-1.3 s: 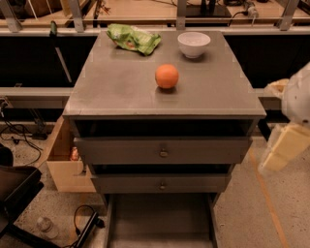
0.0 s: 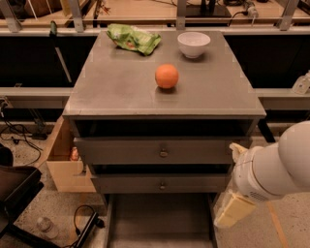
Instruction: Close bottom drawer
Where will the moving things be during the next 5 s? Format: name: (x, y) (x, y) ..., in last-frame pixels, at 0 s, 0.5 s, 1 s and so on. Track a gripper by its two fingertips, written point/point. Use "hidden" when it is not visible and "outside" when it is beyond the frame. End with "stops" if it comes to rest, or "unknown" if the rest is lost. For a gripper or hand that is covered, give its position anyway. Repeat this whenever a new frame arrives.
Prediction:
robot gripper: (231, 145)/(217, 225) (218, 168)/(205, 240) (214, 187)/(202, 246) (215, 199)/(204, 246) (210, 207)/(201, 246) (205, 219)/(198, 246) (205, 228)/(198, 246) (204, 237)/(198, 246) outside outside outside

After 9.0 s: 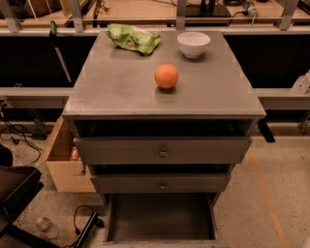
gray wooden drawer: (161, 220) (161, 220) (161, 220) (161, 220) (161, 218) (161, 217) (161, 215) (161, 213) (161, 211) stops
robot gripper: outside outside outside outside (165, 246)/(165, 246) (163, 244)/(163, 246) (163, 240)/(163, 244) (164, 237)/(164, 242) (165, 238)/(165, 243) (170, 241)/(170, 244) (180, 246)/(180, 246)

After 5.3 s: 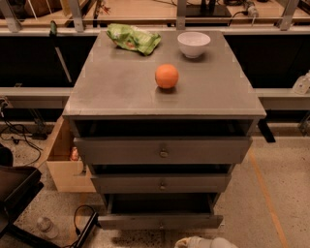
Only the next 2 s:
gray wooden drawer: (161, 210) (161, 209) (161, 207) (161, 205) (161, 202)
robot gripper: (175, 244)/(175, 246) (173, 232)/(173, 236) (171, 226)/(171, 230) (170, 219)/(170, 223) (169, 214)/(169, 217)

